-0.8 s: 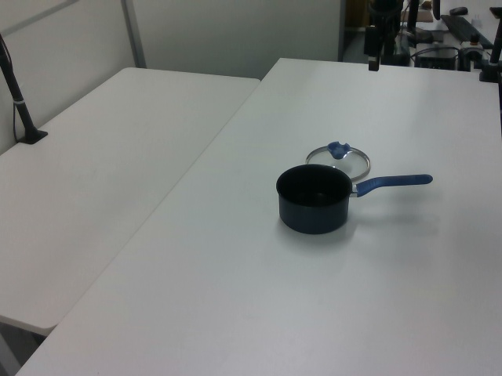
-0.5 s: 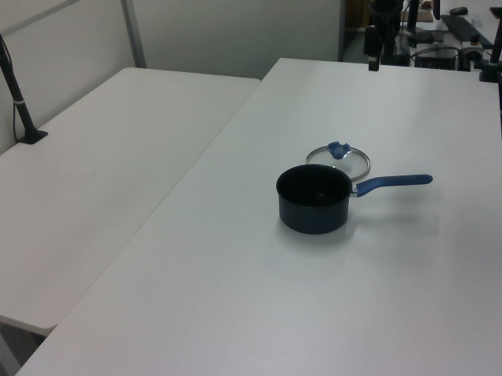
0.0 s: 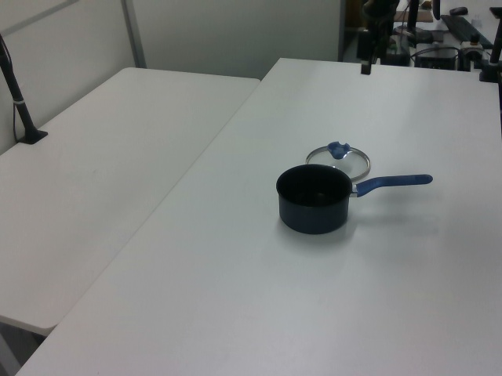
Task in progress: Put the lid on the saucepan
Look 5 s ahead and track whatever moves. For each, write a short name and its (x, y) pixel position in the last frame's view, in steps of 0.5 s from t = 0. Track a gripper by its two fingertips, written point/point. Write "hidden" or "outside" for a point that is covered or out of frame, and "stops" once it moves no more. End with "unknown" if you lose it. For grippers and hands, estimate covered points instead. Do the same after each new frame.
glass lid with blue knob: (338, 162) (338, 162) (338, 162) (338, 162) (342, 153) (337, 138) (320, 153) (312, 173) (313, 181) stops
gripper: (379, 61)/(365, 76) (359, 100)/(345, 116) (352, 133)/(345, 150) (343, 143)/(337, 160) (340, 149)/(336, 160) (341, 113)/(336, 124) (321, 139)/(316, 152) (313, 159)/(308, 172) (315, 167)/(309, 181) (314, 136)/(302, 155) (353, 84)/(337, 100)

